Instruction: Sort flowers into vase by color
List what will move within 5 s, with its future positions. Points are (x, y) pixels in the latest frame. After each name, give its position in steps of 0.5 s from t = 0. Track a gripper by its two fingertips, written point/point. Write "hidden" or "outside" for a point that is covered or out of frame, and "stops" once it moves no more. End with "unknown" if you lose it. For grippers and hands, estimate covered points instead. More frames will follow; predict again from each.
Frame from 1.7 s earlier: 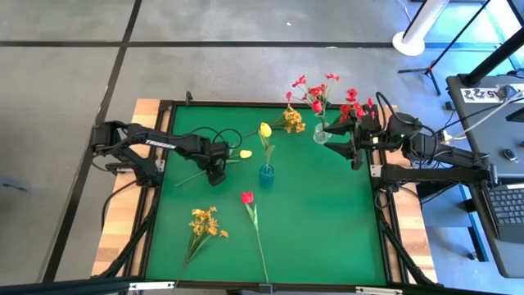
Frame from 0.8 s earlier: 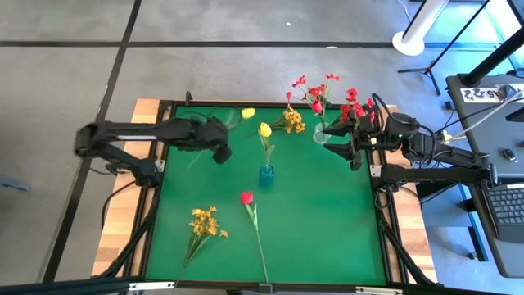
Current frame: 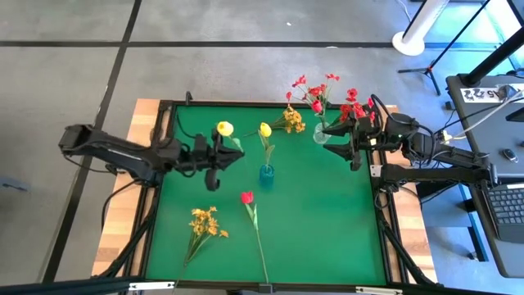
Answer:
yellow tulip: (234, 147) (242, 145) (251, 144) (257, 145) (257, 151) (254, 160) (254, 165) stops
robot's left gripper: (243, 154)/(243, 154) (257, 150)/(257, 150) (262, 152)/(262, 152) (261, 148)/(261, 148) (264, 152)/(264, 153) (263, 154)/(265, 165) (244, 156)/(247, 168) (224, 133)/(231, 143) (224, 102)/(230, 108) (253, 108)/(258, 115) (261, 127)/(264, 135)

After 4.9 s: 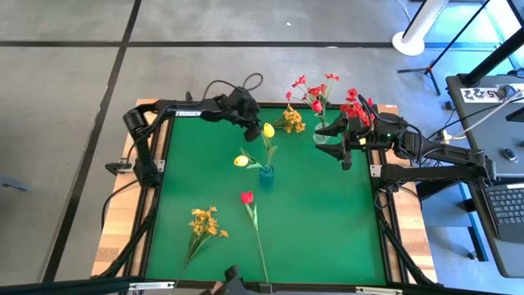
yellow-orange flower bunch: (283, 123) (279, 115) (275, 107) (271, 99) (247, 80) (227, 109) (234, 133) (259, 141) (280, 148) (281, 152) (283, 151)
robot's left gripper: (260, 122)/(264, 130) (265, 129)/(268, 137) (262, 130)/(264, 134) (257, 117)/(257, 117) (232, 95)/(232, 96) (214, 127)/(214, 128) (225, 165)/(225, 166) (261, 179)/(261, 179) (277, 170)/(278, 171) (278, 175)/(278, 176) (279, 177)/(279, 177)
robot's right gripper: (316, 146)/(315, 133) (316, 146)/(315, 132) (316, 147)/(315, 134) (316, 147)/(315, 134) (317, 150)/(315, 137) (316, 151)/(315, 139) (316, 150)/(315, 137) (310, 150)/(309, 138) (310, 163)/(306, 149) (291, 174)/(287, 160) (282, 174)/(278, 165)

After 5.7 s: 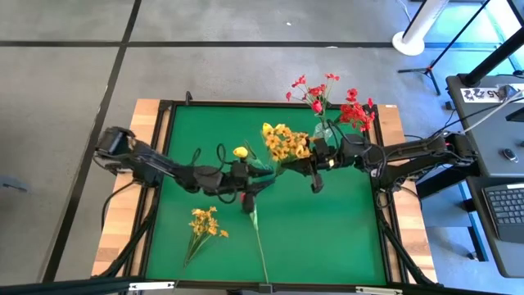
yellow tulip: (253, 161) (242, 159) (245, 160) (248, 161) (248, 161) (249, 163) stops
yellow-orange flower bunch: (284, 149) (283, 145) (282, 146) (280, 147) (278, 151) (273, 152) (268, 153) stops
robot's left gripper: (274, 174)/(275, 181) (252, 177)/(252, 187) (262, 177)/(263, 186) (264, 180)/(264, 189) (264, 182)/(264, 191) (264, 185)/(263, 194) (262, 195)/(261, 204) (259, 196)/(257, 205) (249, 191)/(248, 200) (237, 188)/(236, 197) (213, 200)/(216, 207)
robot's right gripper: (281, 164)/(281, 164) (280, 158)/(280, 157) (279, 157)/(279, 157) (279, 157)/(279, 157) (276, 161)/(276, 157) (274, 166)/(275, 155) (274, 167)/(275, 155) (274, 167)/(275, 155) (274, 167)/(275, 155) (276, 171)/(277, 159) (287, 173)/(288, 161)

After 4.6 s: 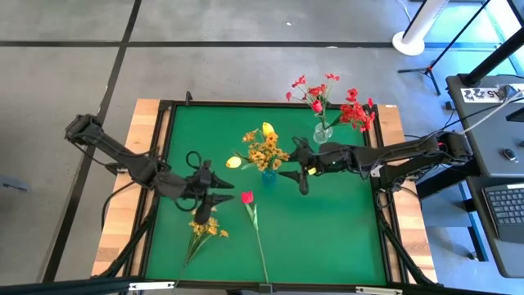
yellow tulip: (250, 166) (250, 166) (250, 166) (250, 166) (250, 166) (250, 166) (250, 166) (250, 166) (260, 173) (270, 172) (273, 169)
yellow-orange flower bunch: (202, 230) (202, 230) (202, 230) (202, 228) (208, 219) (216, 189) (204, 165) (211, 152) (233, 159) (250, 158) (258, 161)
robot's left gripper: (234, 188)/(234, 197) (207, 206)/(210, 212) (187, 236)/(191, 241) (192, 241)/(198, 246) (200, 231)/(200, 231) (215, 206)/(215, 206) (214, 180)/(214, 180) (219, 164)/(219, 164) (241, 168)/(241, 168) (258, 162)/(258, 162) (265, 162)/(265, 162)
robot's right gripper: (278, 173)/(278, 161) (289, 172)/(290, 161) (290, 172)/(291, 161) (289, 172)/(291, 161) (290, 173)/(291, 161) (290, 173)/(291, 161) (287, 178)/(287, 167) (285, 180)/(286, 170) (279, 181)/(280, 171) (278, 178)/(279, 168) (274, 177)/(275, 167)

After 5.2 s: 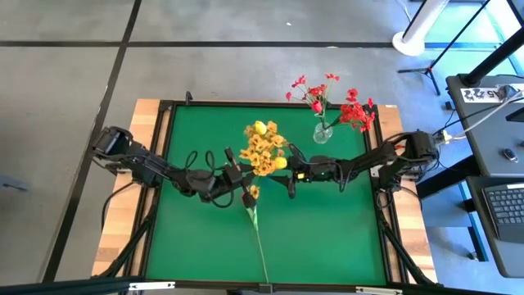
yellow tulip: (273, 168) (267, 170) (264, 172) (266, 162) (268, 146) stops
yellow-orange flower bunch: (265, 146) (262, 146) (261, 145) (264, 141) (269, 135) stops
yellow-orange flower bunch: (260, 162) (248, 173) (237, 180) (235, 177) (236, 171) (229, 161) (230, 162) (227, 158) (219, 152) (213, 146) (214, 147)
blue glass vase: (267, 175) (264, 175) (263, 174) (260, 175) (252, 176) (244, 171) stops
robot's left gripper: (266, 165)/(266, 165) (258, 173)/(258, 173) (243, 179)/(243, 179) (243, 174)/(243, 174) (246, 170)/(246, 170) (235, 161)/(235, 161) (239, 175)/(239, 175) (245, 169)/(245, 169) (213, 152)/(213, 152) (198, 153)/(203, 155) (228, 152)/(233, 157)

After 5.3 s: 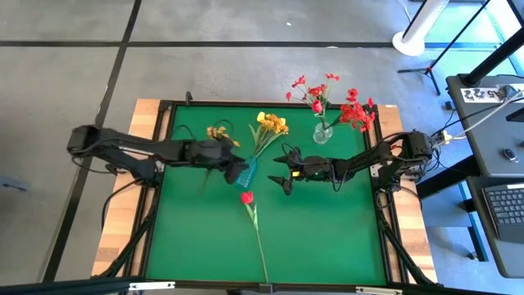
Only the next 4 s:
yellow tulip: (256, 140) (256, 140) (256, 140) (257, 141) (257, 141) (257, 141) (256, 140) (258, 139) (261, 131)
robot's left gripper: (244, 160)/(248, 166) (245, 163)/(252, 168) (245, 164)/(252, 169) (247, 167)/(254, 172) (255, 159)/(262, 165) (241, 162)/(250, 170) (240, 169)/(252, 178) (244, 169)/(253, 176) (243, 157)/(252, 165)
robot's right gripper: (268, 176)/(273, 160) (276, 167)/(282, 149) (279, 168)/(285, 151) (279, 169)/(285, 151) stops

